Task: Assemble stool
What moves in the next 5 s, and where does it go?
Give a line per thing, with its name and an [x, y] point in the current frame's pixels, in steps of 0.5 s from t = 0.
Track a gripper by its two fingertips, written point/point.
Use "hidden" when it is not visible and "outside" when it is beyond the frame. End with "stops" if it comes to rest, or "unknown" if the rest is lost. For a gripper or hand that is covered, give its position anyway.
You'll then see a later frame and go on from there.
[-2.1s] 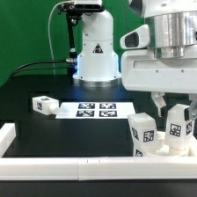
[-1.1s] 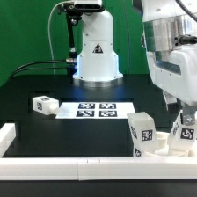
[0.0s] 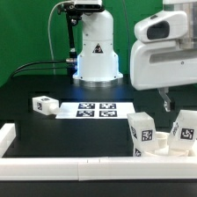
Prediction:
white stool leg with markers: [183, 132] [183, 132] [183, 132] [183, 133] [183, 133] [182, 134] [180, 134] [178, 134] [176, 133] [174, 132] [174, 132]
gripper: [174, 110]/outside [171, 116]/outside [175, 123]/[187, 109] [179, 130]/[185, 114] [177, 122]/[188, 117] [172, 121]/[191, 120] [174, 118]/[195, 121] [175, 119]/[193, 124] [183, 117]/[190, 124] [181, 111]/outside [175, 102]/outside

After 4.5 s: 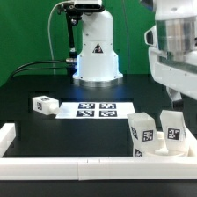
white stool leg with markers: [174, 132] [174, 132] [174, 133] [174, 133] [174, 133] [175, 132] [176, 132] [180, 131] [181, 131] [179, 132] [180, 132]
gripper: [181, 111]/outside [175, 102]/outside [177, 103]/outside [176, 108]/outside [176, 114]/[187, 102] [173, 129]/[185, 116] [172, 129]/[181, 123] [173, 125]/[191, 123] [172, 123]/[191, 125] [170, 123]/[185, 128] [174, 120]/[183, 127]

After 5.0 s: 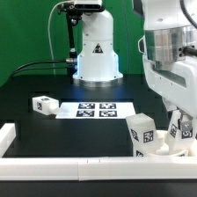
white stool leg with markers: [180, 132] [182, 133] [182, 133] [182, 133] [182, 133] [182, 133] [182, 133] [182, 133] [183, 134] [183, 137] [176, 139]
white stool leg with markers: [143, 134] [145, 134] [145, 134] [145, 134] [145, 134] [145, 134] [145, 134] [145, 134] [144, 134] [142, 131] [140, 126]
gripper: [174, 120]/[183, 127] [166, 114]/[193, 122] [162, 112]/outside [168, 113]/outside [171, 116]/[195, 106] [183, 117]/[192, 104] [189, 123]/[176, 108] [190, 132]/[170, 116] [181, 128]/[175, 120] [172, 126]/[182, 121] [165, 125]/[182, 123]

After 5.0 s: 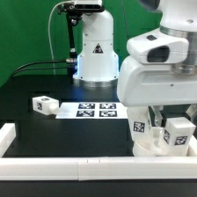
white stool leg with markers: [176, 139] [160, 137] [155, 135] [146, 135] [144, 135] [142, 135] [141, 135] stops
white stool leg with markers: [140, 126] [145, 119] [151, 116] [155, 118] [155, 119] [154, 120] stops
gripper: [165, 125]/[182, 123] [155, 121]/[174, 126] [156, 118]/[172, 126] [151, 119]/[161, 128] [151, 117]/[158, 126] [128, 84]/[144, 96] [129, 85]/[145, 97] [112, 81]/[128, 90] [104, 80]/[127, 87] [80, 84]/[106, 87] [75, 87]/[106, 86]

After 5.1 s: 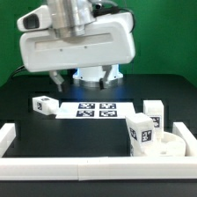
gripper: [70, 89]/[102, 87] [51, 95]/[82, 89] [46, 99]/[74, 91] [45, 100]/[71, 92] [37, 104]/[64, 98] [37, 105]/[63, 99] [42, 105]/[68, 100] [42, 106]/[67, 101] [40, 105]/[64, 100] [35, 107]/[58, 101] [39, 106]/[52, 103]

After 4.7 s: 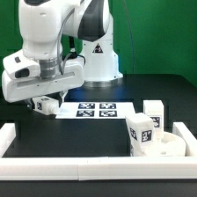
white stool leg with markers: [46, 105] [52, 105] [57, 106] [63, 106] [63, 107] [62, 108] [62, 112] [61, 115] stops
gripper: [34, 107]/[57, 101] [40, 105]/[51, 102] [55, 107]/[63, 100] [61, 106]/[65, 98] [67, 105]/[66, 97] [70, 105]/[61, 99] [70, 111]/[59, 106] [67, 113]/[55, 108] [63, 106]/[40, 94] [56, 107]/[38, 92] [50, 108]/[44, 91]

